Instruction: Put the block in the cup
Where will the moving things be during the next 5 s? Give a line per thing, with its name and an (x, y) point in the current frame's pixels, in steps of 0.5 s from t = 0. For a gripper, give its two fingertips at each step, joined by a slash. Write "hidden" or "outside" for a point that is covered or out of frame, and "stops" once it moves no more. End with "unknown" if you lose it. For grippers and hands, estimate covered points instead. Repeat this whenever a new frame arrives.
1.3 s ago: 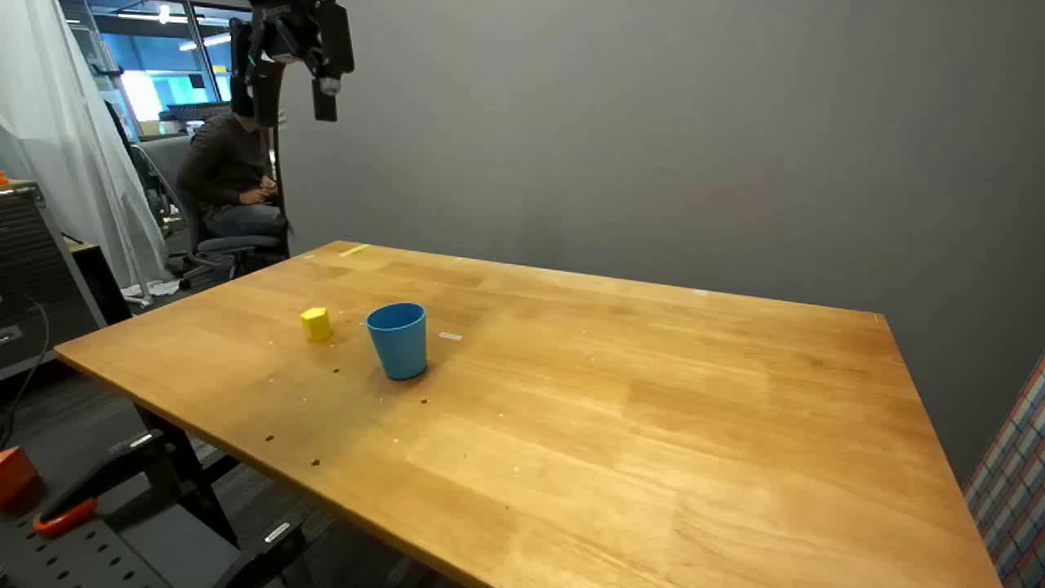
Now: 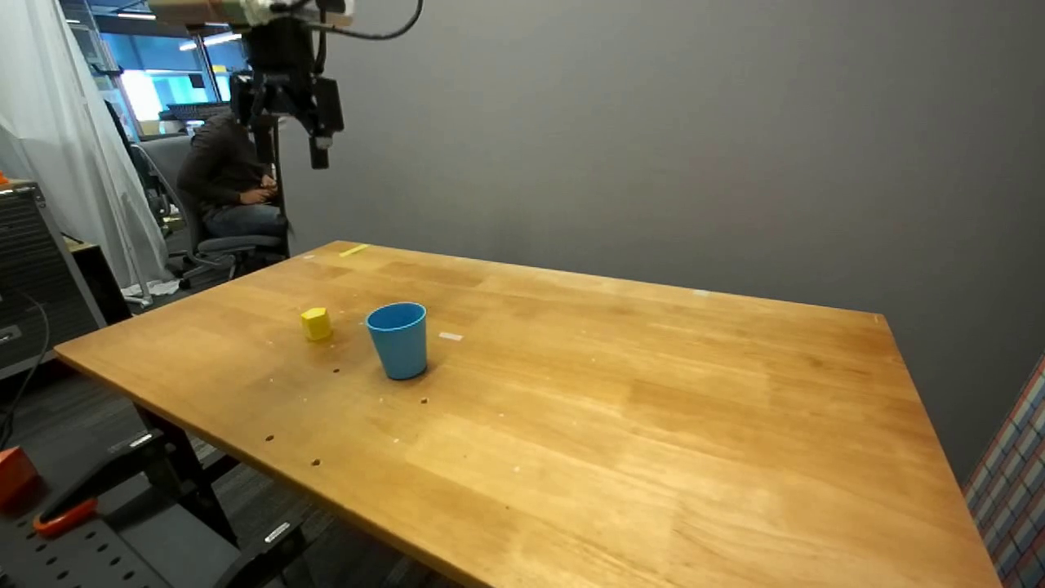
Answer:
yellow block: (317, 323) (317, 323) (317, 323) (317, 323) (317, 323) (320, 325) (338, 305) (358, 283) (367, 283) (378, 295) hidden
gripper: (321, 169)/(270, 165) (300, 242)/(260, 232) (326, 282)/(294, 282) (344, 293)/(318, 295) (324, 322)/(305, 316) (327, 332)/(319, 328) (378, 286)/(372, 285) (381, 268)/(381, 268) (369, 294)/(373, 294) (384, 299)/(386, 298) (389, 294)/(391, 293)

